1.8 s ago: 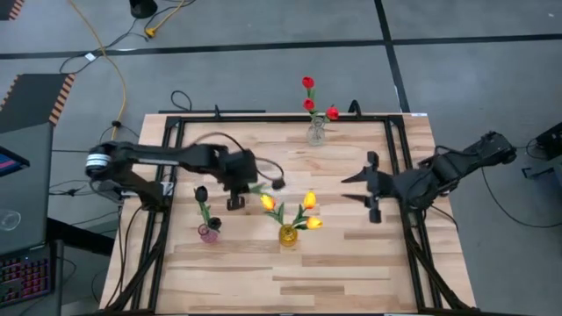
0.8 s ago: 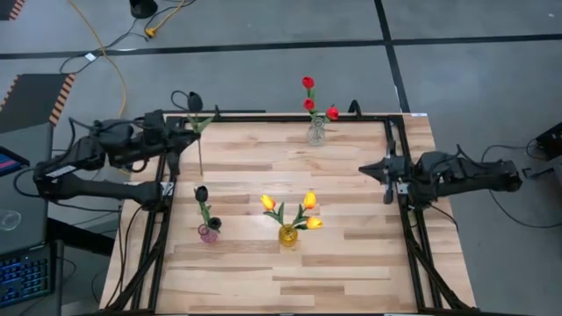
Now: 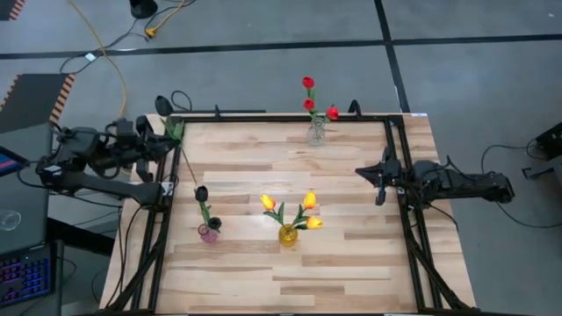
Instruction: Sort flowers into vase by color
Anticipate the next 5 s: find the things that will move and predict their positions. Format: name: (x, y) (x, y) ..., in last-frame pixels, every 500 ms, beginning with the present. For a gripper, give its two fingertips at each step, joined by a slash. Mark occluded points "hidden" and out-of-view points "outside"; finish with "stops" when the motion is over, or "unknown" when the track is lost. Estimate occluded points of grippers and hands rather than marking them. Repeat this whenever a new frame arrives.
black tulip: (177, 136) (181, 149) (186, 162) (191, 174) (195, 183) (200, 191) (198, 196) (203, 200) (207, 205) (207, 209) (210, 213)
black tulip: (205, 211) (205, 211) (205, 211) (205, 211) (207, 213) (208, 215) (208, 217) (210, 220) stops
black tulip: (212, 226) (212, 226) (212, 226) (213, 227) (213, 227) (213, 227) (211, 231) (210, 231) (205, 236) stops
robot's left gripper: (182, 140)/(182, 141) (176, 149)/(176, 150) (195, 171)/(195, 172) (196, 177)/(196, 177) (200, 186)/(199, 186) (203, 195)/(203, 196) (202, 197)/(201, 198) (206, 201)/(206, 202) (209, 207)/(209, 207) (208, 211)/(208, 212) (208, 211)/(206, 218)

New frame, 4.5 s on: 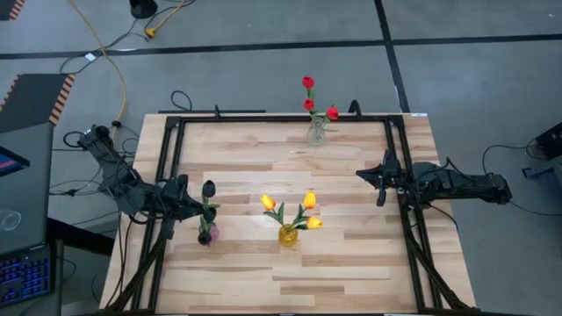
robot's left gripper: (208, 211)/(208, 212) (208, 211)/(206, 218) (198, 203)/(195, 209) (192, 172)/(192, 173) (195, 169)/(195, 169) (200, 167)/(200, 167) (209, 170)/(209, 170) (211, 166)/(211, 166) (219, 167)/(219, 167) (222, 166)/(222, 166) (216, 164)/(216, 164)

